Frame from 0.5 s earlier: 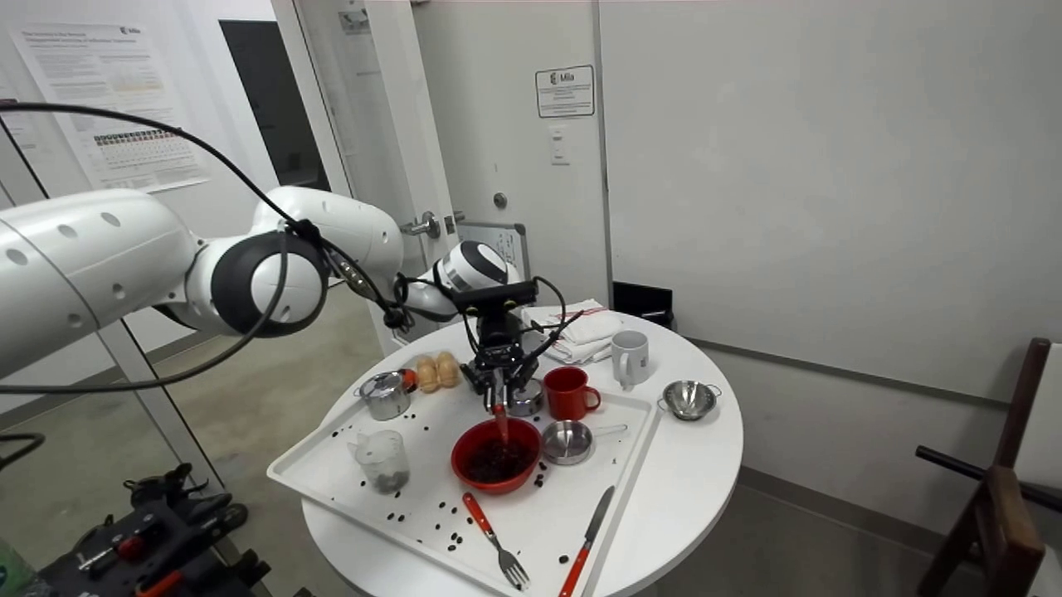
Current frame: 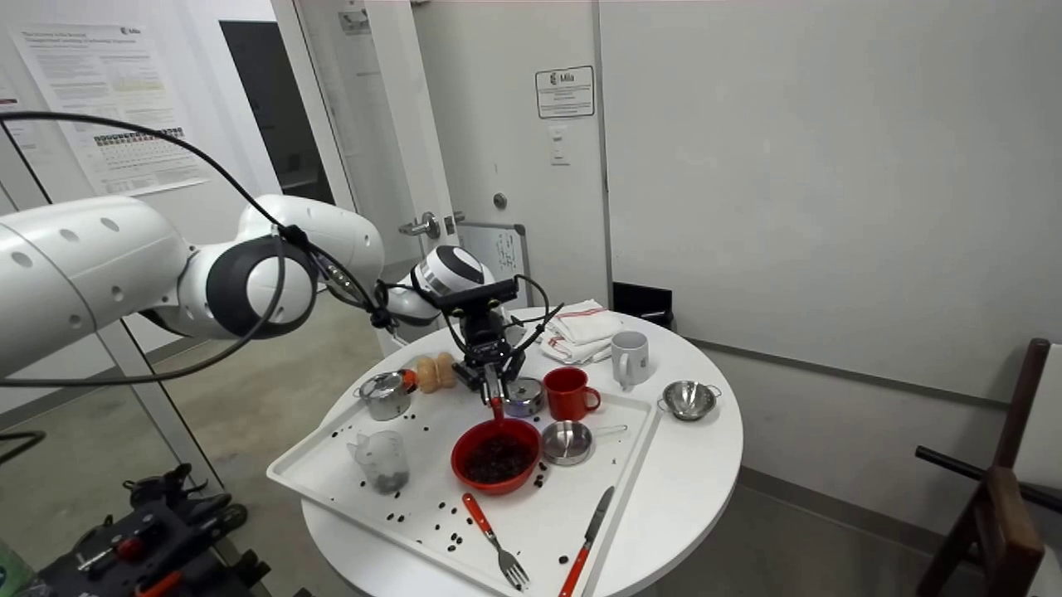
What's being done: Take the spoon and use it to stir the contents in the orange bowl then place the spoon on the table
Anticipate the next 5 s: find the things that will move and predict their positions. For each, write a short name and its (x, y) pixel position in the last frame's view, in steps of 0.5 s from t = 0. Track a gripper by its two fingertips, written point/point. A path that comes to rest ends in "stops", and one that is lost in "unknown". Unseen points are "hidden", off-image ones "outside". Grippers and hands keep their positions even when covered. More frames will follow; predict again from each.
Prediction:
red-handled spoon: (499, 428) (506, 438) (513, 448) (528, 459) (529, 459) (513, 442) (510, 440) (513, 442) (516, 441) (515, 435) (516, 427)
orange-red bowl of beans: (496, 454) (496, 454) (496, 454) (511, 463) (514, 463) (512, 448) stops
gripper: (504, 399)/(493, 403) (508, 407)/(497, 410) (522, 438)/(510, 439) (535, 454)/(522, 455) (535, 454)/(523, 455) (519, 427)/(508, 429) (514, 426)/(503, 428) (526, 452)/(514, 453) (534, 450)/(523, 451) (518, 422)/(507, 424) (515, 415)/(504, 418)

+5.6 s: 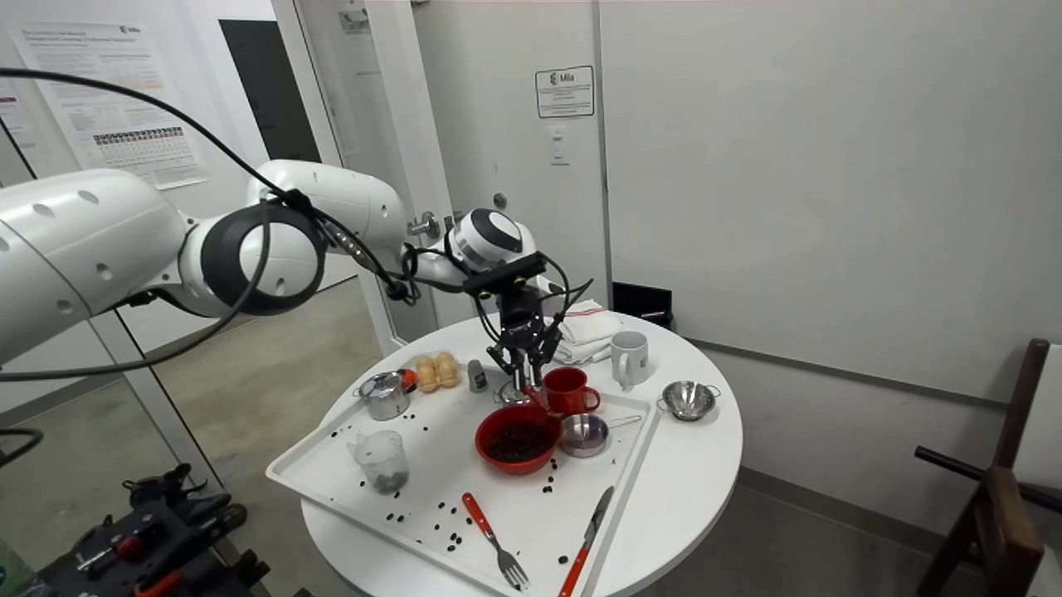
red-handled spoon: (538, 400) (548, 392) (574, 393) (595, 372) (594, 383) (563, 421) (514, 461) (484, 493) (499, 505) (523, 508) (537, 506)
gripper: (536, 389)/(526, 393) (539, 382)/(529, 386) (562, 397)/(552, 397) (584, 387)/(574, 386) (583, 400)/(573, 398) (546, 451)/(536, 448) (475, 503)/(465, 498) (451, 526)/(441, 520) (464, 545)/(454, 539) (489, 553)/(480, 546) (510, 556)/(500, 550)

